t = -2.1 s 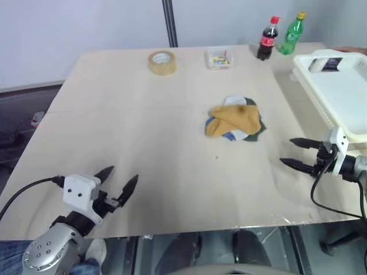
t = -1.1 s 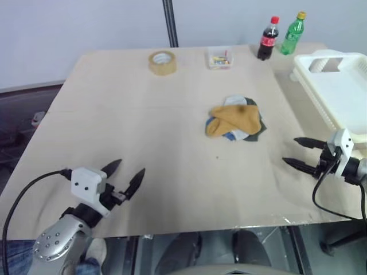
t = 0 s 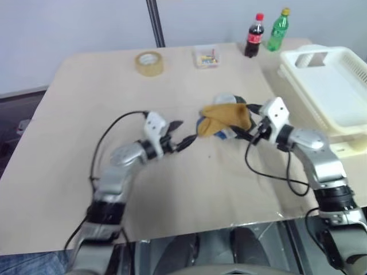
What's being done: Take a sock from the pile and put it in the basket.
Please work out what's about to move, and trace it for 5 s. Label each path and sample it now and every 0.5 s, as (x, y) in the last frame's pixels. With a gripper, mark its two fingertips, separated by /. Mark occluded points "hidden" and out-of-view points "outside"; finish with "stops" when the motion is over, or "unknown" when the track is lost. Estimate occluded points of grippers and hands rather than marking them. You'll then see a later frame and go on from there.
mustard yellow sock: (229, 115) (228, 115) (227, 115) (226, 114) (225, 114) (224, 114) (224, 114) (223, 114) (220, 113) (218, 119) (214, 120)
mustard yellow sock: (222, 120) (222, 120) (224, 117) (223, 117) (222, 117) (221, 117) (221, 119) (220, 117) (218, 118) (215, 123) (215, 124)
left gripper: (183, 121)/(198, 135) (145, 150)/(162, 165) (133, 154)/(152, 170) (133, 152)/(152, 167) (134, 152)/(154, 166) (136, 153)/(156, 166) (137, 154)/(157, 167) (138, 154)/(158, 168) (140, 156)/(159, 170) stops
right gripper: (245, 105)/(229, 126) (217, 111)/(202, 126) (213, 113)/(209, 117) (212, 113)/(208, 116) (211, 112)/(208, 115) (211, 111)/(206, 115) (212, 107)/(201, 118) (208, 108)/(205, 111) (206, 101)/(201, 106) (208, 104)/(198, 113) (203, 108)/(197, 113)

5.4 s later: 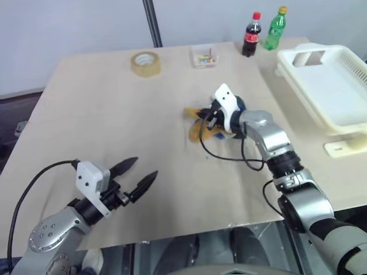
mustard yellow sock: (212, 121) (207, 158) (202, 168) (202, 166) (200, 165) (201, 163) (200, 164) (199, 164) (197, 164) stops
mustard yellow sock: (215, 124) (216, 124) (219, 123) (219, 123) (218, 123) (219, 123) (219, 123) (215, 124) (199, 129) (183, 135) (178, 136)
right gripper: (199, 111)/(196, 113) (194, 151)/(193, 156) (195, 155)/(195, 181) (210, 143)/(208, 170) (215, 132)/(212, 159) (207, 124)/(202, 148) (199, 128)/(198, 142) (197, 137)/(196, 142) (177, 138)/(176, 142) (158, 138)/(157, 143) (165, 135)/(162, 142)

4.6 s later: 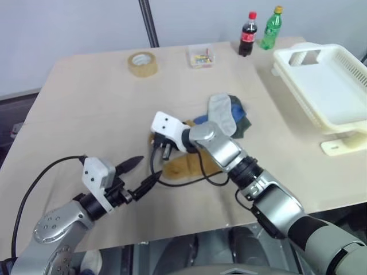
mustard yellow sock: (178, 136) (178, 136) (177, 137) (177, 136) (177, 137) (177, 137) (183, 140) (196, 149) (200, 155) stops
left gripper: (144, 156)/(162, 171) (144, 152)/(162, 162) (145, 146)/(162, 152) (146, 143)/(163, 146) (146, 144)/(163, 147) (150, 146)/(161, 148) (161, 149)/(166, 149) (172, 152)/(177, 154) (176, 165)/(183, 166) (165, 149)/(179, 150) (175, 150)/(182, 151)
right gripper: (153, 139)/(151, 143) (171, 134)/(168, 141) (194, 130)/(189, 140) (204, 129)/(197, 141) (202, 130)/(191, 142) (202, 135)/(196, 140) (203, 138)/(201, 140) (216, 143)/(214, 145) (222, 153)/(220, 155) stops

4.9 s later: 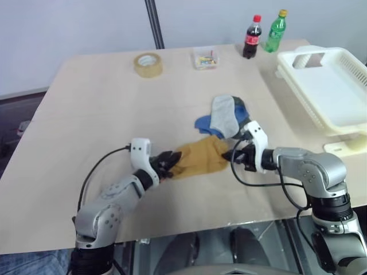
mustard yellow sock: (201, 155) (202, 153) (201, 154) (200, 161) (198, 161) (198, 162) (198, 163) (199, 163) (200, 162) stops
left gripper: (173, 151)/(182, 152) (182, 146)/(184, 147) (178, 153)/(180, 154) (173, 158)/(175, 159) (171, 163)/(172, 164) (170, 167)/(172, 168) (171, 169)/(173, 170) (171, 169)/(174, 170) (155, 167)/(174, 168) (175, 164)/(187, 160) (185, 159)/(188, 160)
right gripper: (222, 154)/(221, 155) (222, 154)/(221, 155) (225, 151)/(224, 153) (225, 162)/(223, 164) (224, 157)/(221, 160) (230, 151)/(223, 160) (217, 145)/(212, 159) (216, 154)/(213, 167) (218, 154)/(214, 167) (220, 154)/(216, 166) (205, 147)/(201, 162)

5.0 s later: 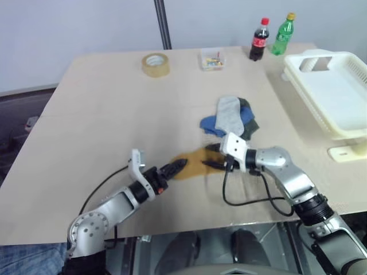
mustard yellow sock: (202, 163) (206, 160) (217, 158) (217, 158) (218, 158) (217, 158) (217, 158) (215, 158) (214, 158) (229, 157) (255, 135)
mustard yellow sock: (202, 161) (206, 159) (216, 156) (217, 156) (217, 156) (217, 156) (217, 156) (215, 156) (214, 156) (229, 156) (255, 134)
left gripper: (185, 159)/(188, 160) (196, 150)/(198, 151) (211, 147)/(213, 150) (214, 146)/(216, 148) (214, 146)/(216, 148) (213, 147)/(216, 150) (212, 148)/(214, 151) (197, 155)/(208, 162) (193, 154)/(205, 161) (191, 148)/(204, 158) (190, 137)/(205, 155)
right gripper: (205, 147)/(201, 162) (205, 149)/(202, 163) (235, 137)/(229, 150) (240, 132)/(232, 144) (229, 139)/(218, 153) (222, 143)/(212, 159) (228, 146)/(216, 160) (227, 147)/(214, 162) (225, 157)/(216, 163) (232, 158)/(229, 161) (257, 137)/(255, 139)

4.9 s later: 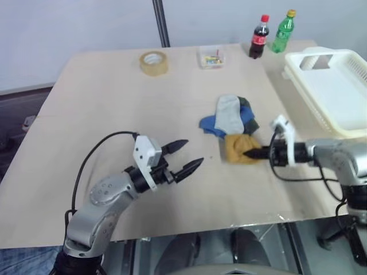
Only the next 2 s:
mustard yellow sock: (243, 150) (307, 77) (341, 94) (341, 96) (337, 94)
mustard yellow sock: (243, 149) (307, 76) (341, 92) (341, 95) (337, 93)
left gripper: (189, 140)/(204, 158) (195, 123)/(212, 144) (196, 125)/(212, 146) (192, 126)/(208, 147) (181, 128)/(198, 147)
right gripper: (245, 151)/(243, 154) (308, 80)/(306, 81) (339, 94)/(337, 98) (332, 92)/(327, 101) (310, 81)/(295, 94)

